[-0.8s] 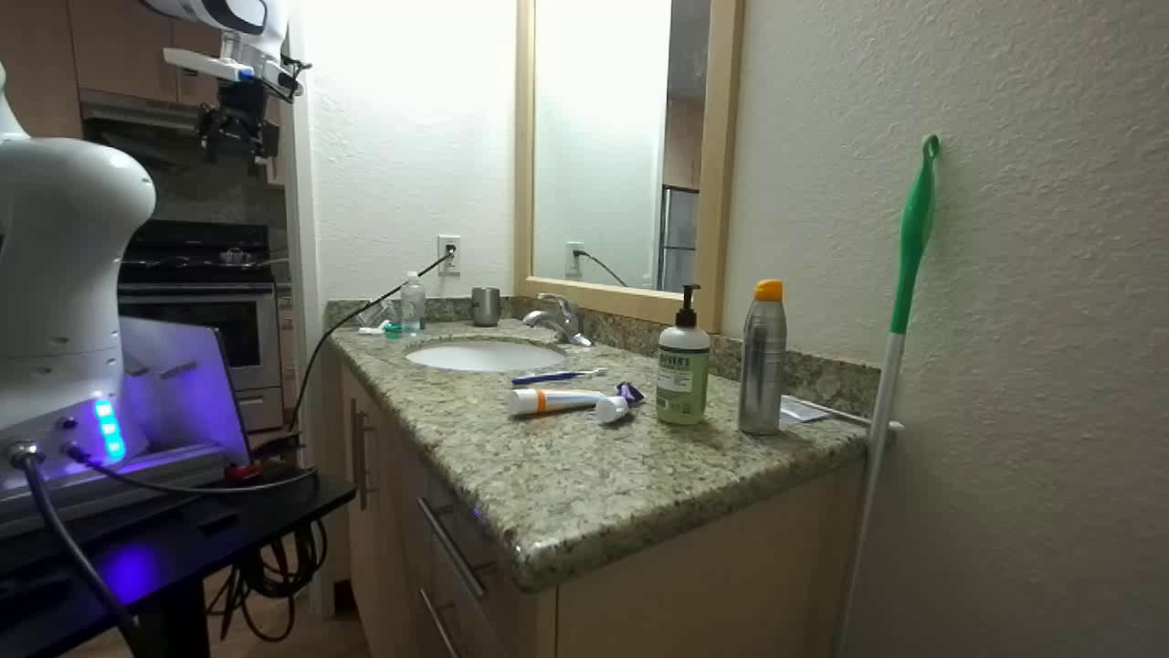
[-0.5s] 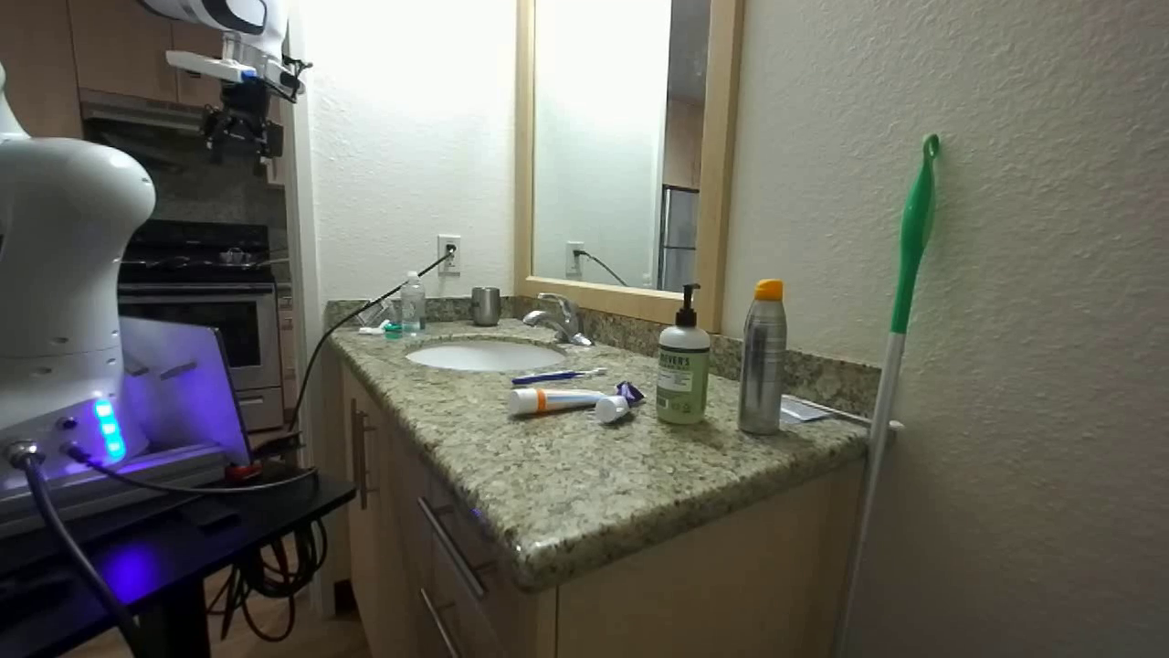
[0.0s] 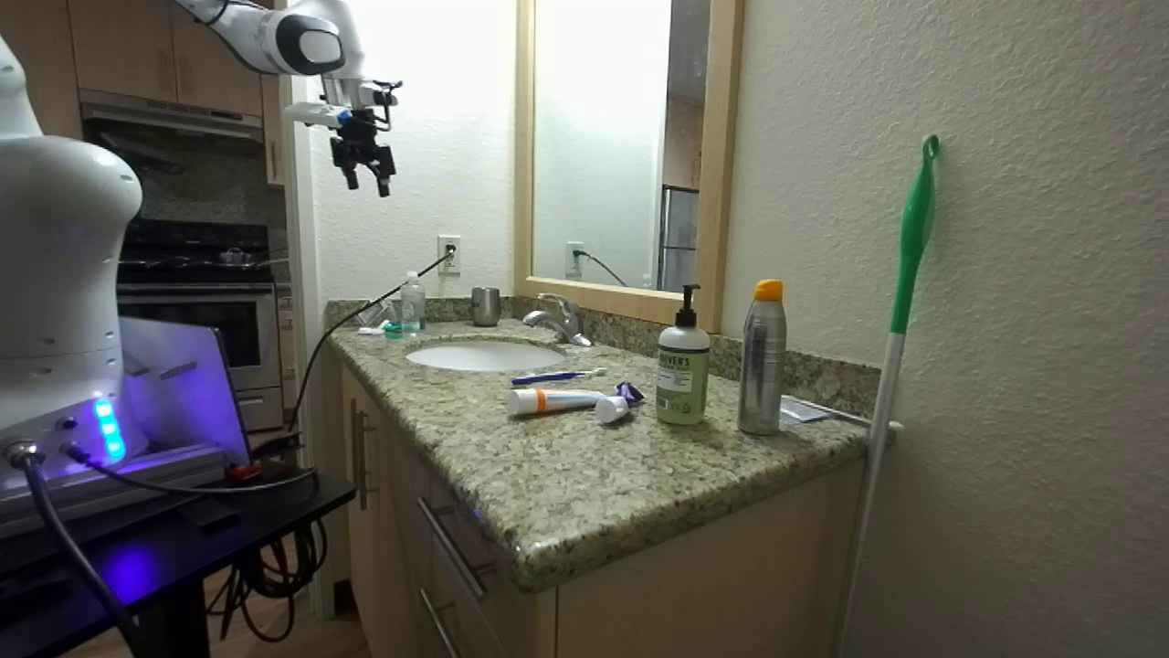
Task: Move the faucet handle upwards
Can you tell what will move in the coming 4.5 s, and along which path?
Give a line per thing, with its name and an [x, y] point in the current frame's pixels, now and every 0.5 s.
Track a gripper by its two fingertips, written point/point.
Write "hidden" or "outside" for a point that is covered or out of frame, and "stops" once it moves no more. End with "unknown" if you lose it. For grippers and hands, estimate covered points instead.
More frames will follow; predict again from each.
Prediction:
black two-finger gripper: [354, 188]/[385, 196] [425, 217]/[444, 228] [480, 245]/[499, 251] [510, 260]/[528, 266] [533, 280]/[550, 283] [540, 292]/[555, 294] [542, 298]/[554, 298] [546, 299]/[552, 297] [548, 294]/[552, 292] [547, 227]/[552, 224]

